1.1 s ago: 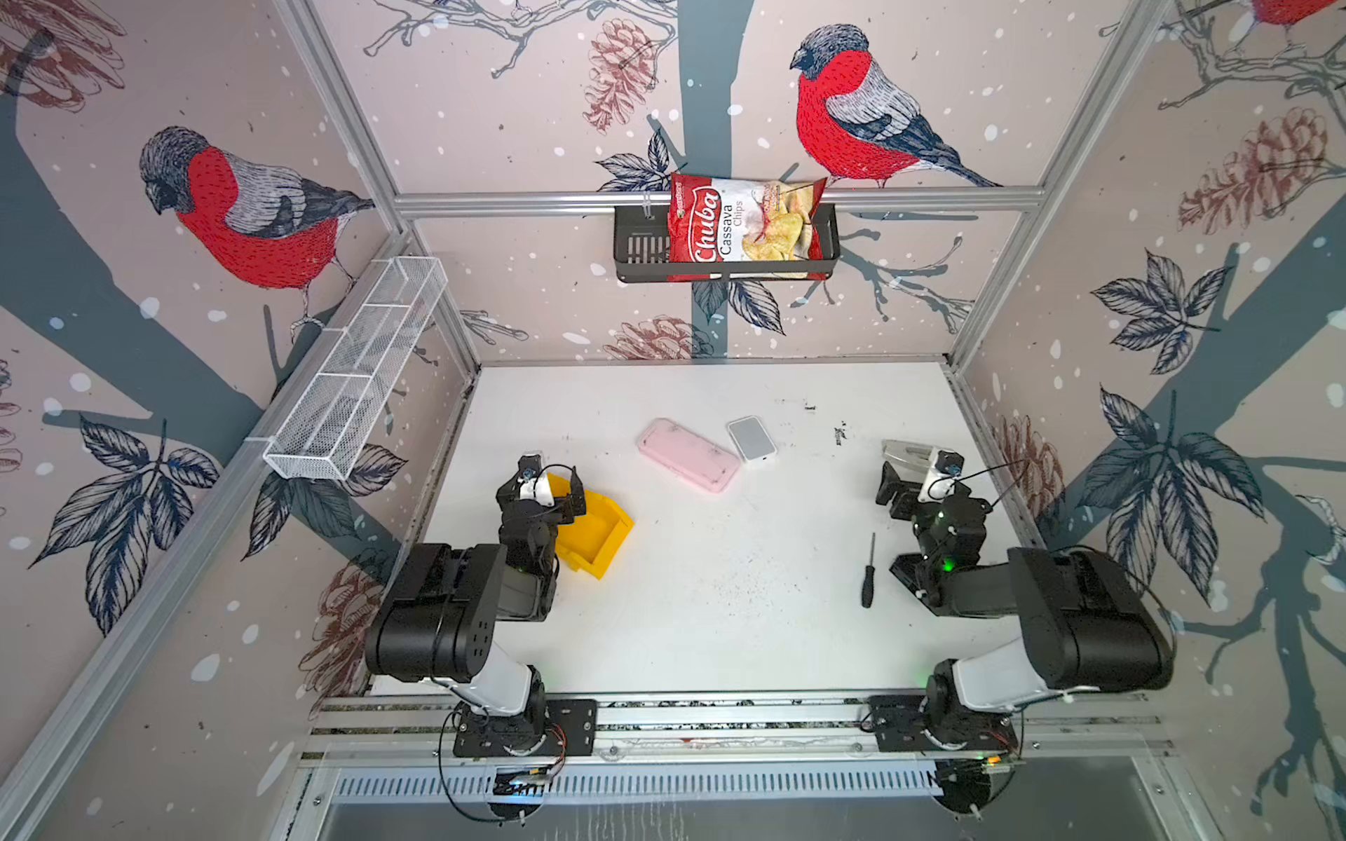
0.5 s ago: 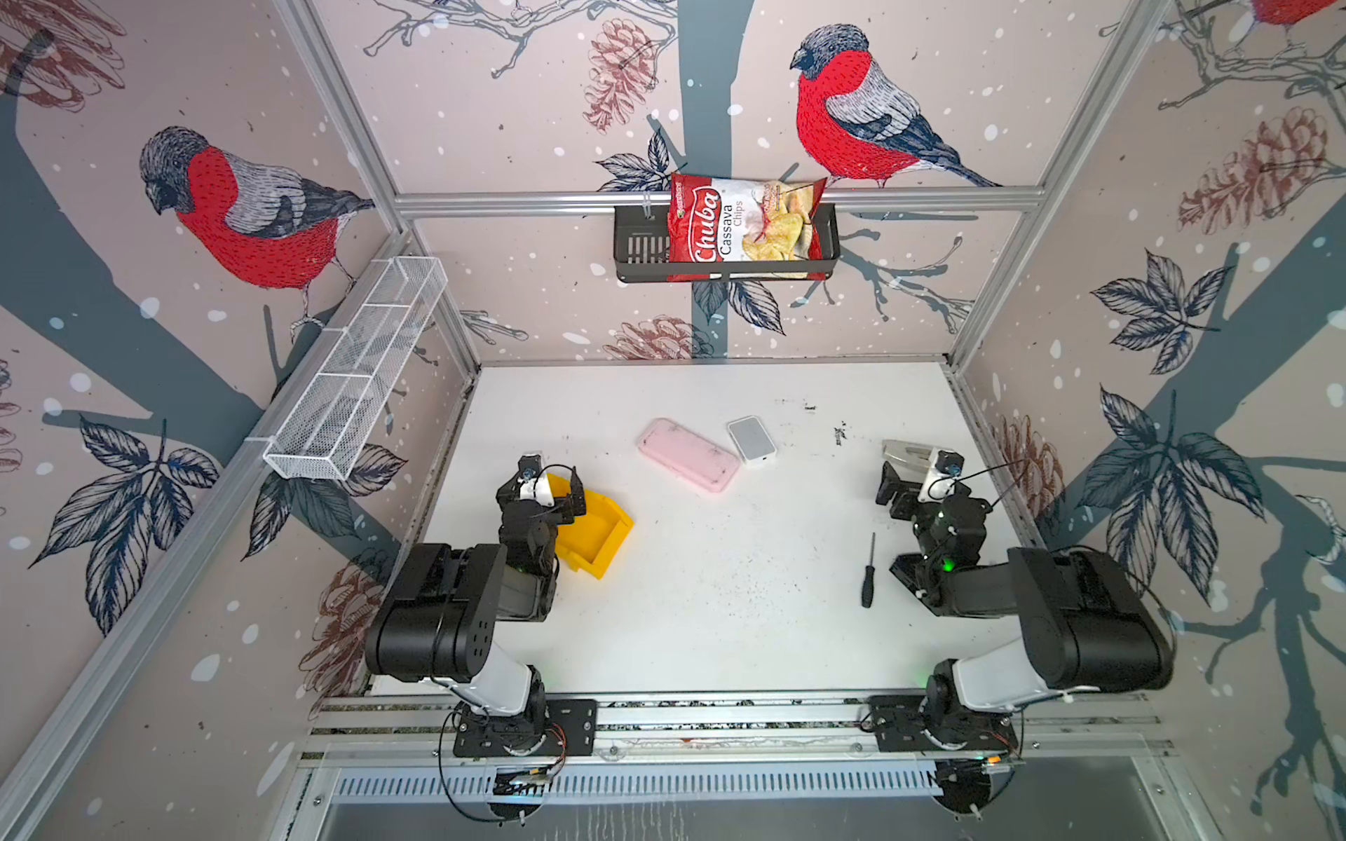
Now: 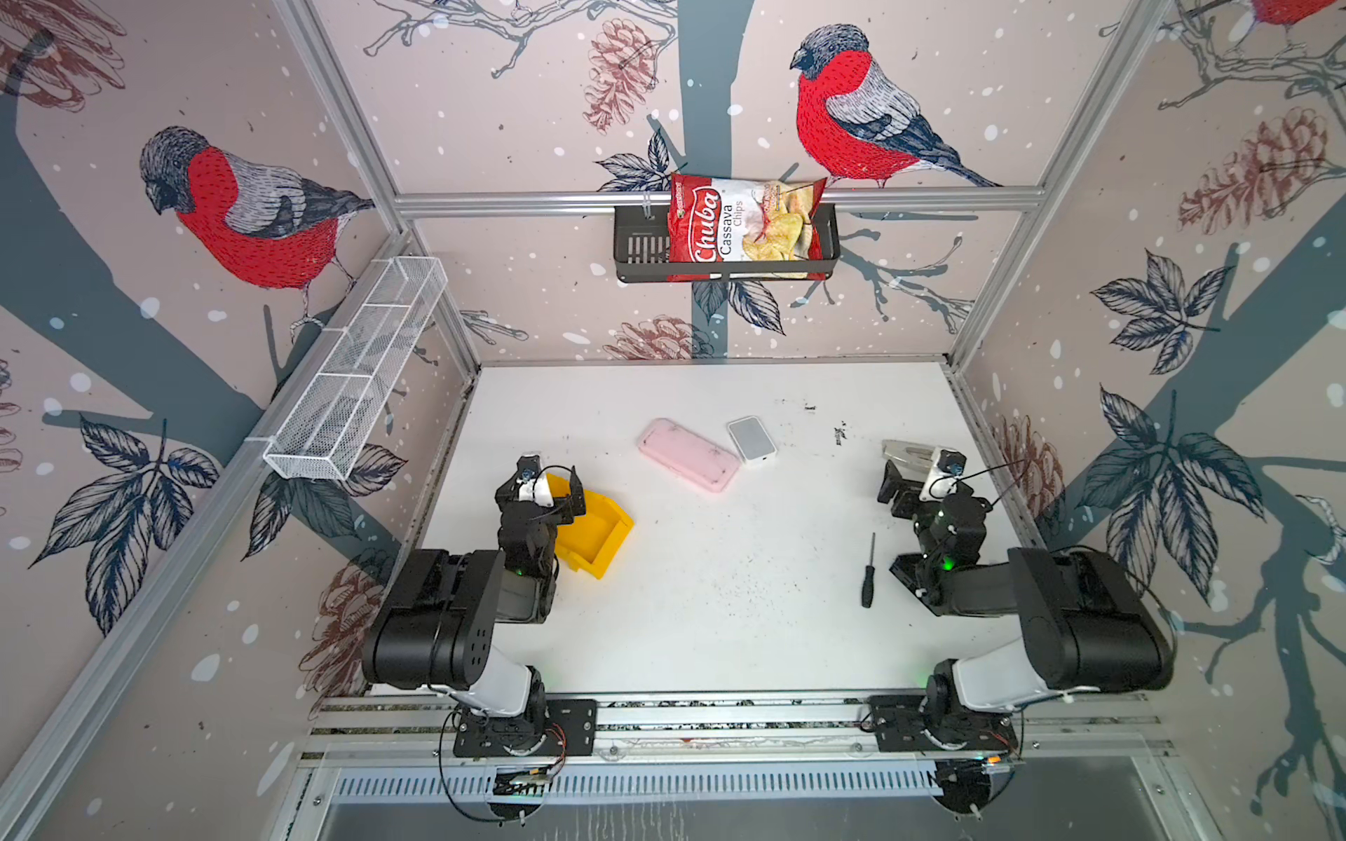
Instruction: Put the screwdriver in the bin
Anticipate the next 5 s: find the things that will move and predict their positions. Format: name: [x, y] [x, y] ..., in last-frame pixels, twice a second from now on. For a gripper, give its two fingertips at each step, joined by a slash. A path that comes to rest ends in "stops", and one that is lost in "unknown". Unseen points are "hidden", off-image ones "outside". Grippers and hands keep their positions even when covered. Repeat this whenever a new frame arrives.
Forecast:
black-handled screwdriver: [869, 570] [869, 570] [869, 570] [869, 570] [869, 570] [868, 570] [866, 570] [849, 538] [802, 493] [752, 477] [725, 481]
left gripper: [515, 469]/[574, 467] [525, 445]/[583, 448] [577, 452]/[634, 468] [665, 501]/[699, 536] [714, 525]/[732, 581] [717, 523]/[734, 578] [721, 518]/[736, 573] [705, 495]/[736, 538] [692, 467]/[736, 485] [703, 462]/[732, 470] [710, 461]/[721, 465]
right gripper: [888, 463]/[942, 467] [885, 444]/[941, 450] [872, 437]/[925, 445] [838, 497]/[886, 500] [839, 558]/[883, 562] [852, 574]/[881, 578] [856, 577]/[872, 579] [841, 546]/[857, 547] [798, 500]/[812, 500] [751, 480]/[761, 477] [725, 481]/[733, 475]

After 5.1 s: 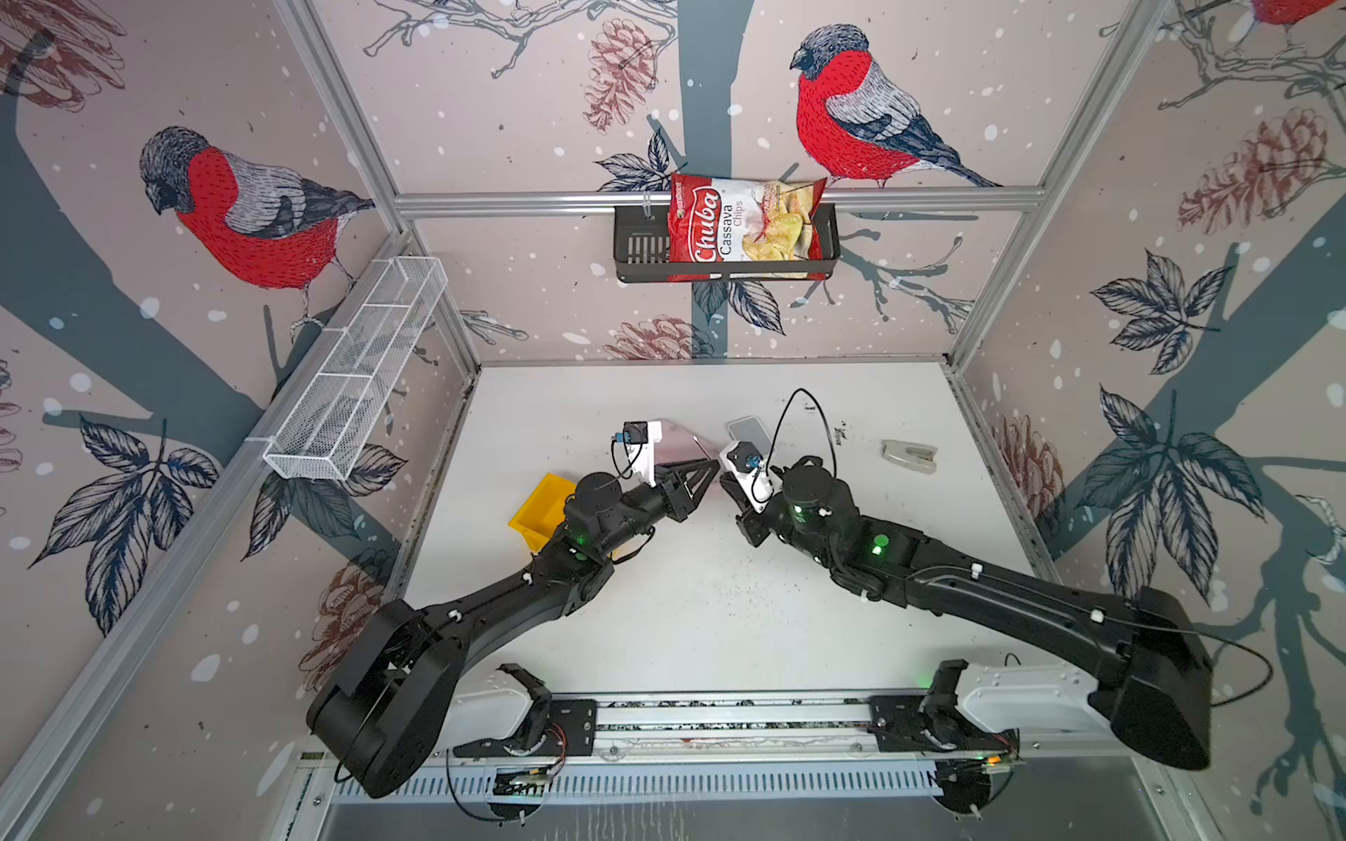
black-handled screwdriver: [721, 481] [713, 479] [697, 478] [641, 481] [597, 502] [573, 520] stops
left gripper: [711, 460]/[719, 465] [710, 460]/[716, 464] [692, 458]/[697, 463] [631, 465]/[637, 472] [589, 492]/[594, 498] [568, 510]/[567, 521] [567, 478]/[581, 499] [540, 461]/[585, 473] [515, 471]/[575, 470] stops
right gripper: [721, 481]/[730, 475] [716, 482]/[726, 474] [704, 492]/[723, 469] [681, 516]/[707, 470] [675, 527]/[700, 479] [675, 532]/[699, 483] [696, 507]/[728, 465] [766, 469]/[812, 449] [848, 455]/[902, 456] [891, 466]/[944, 473] [897, 464]/[949, 469]

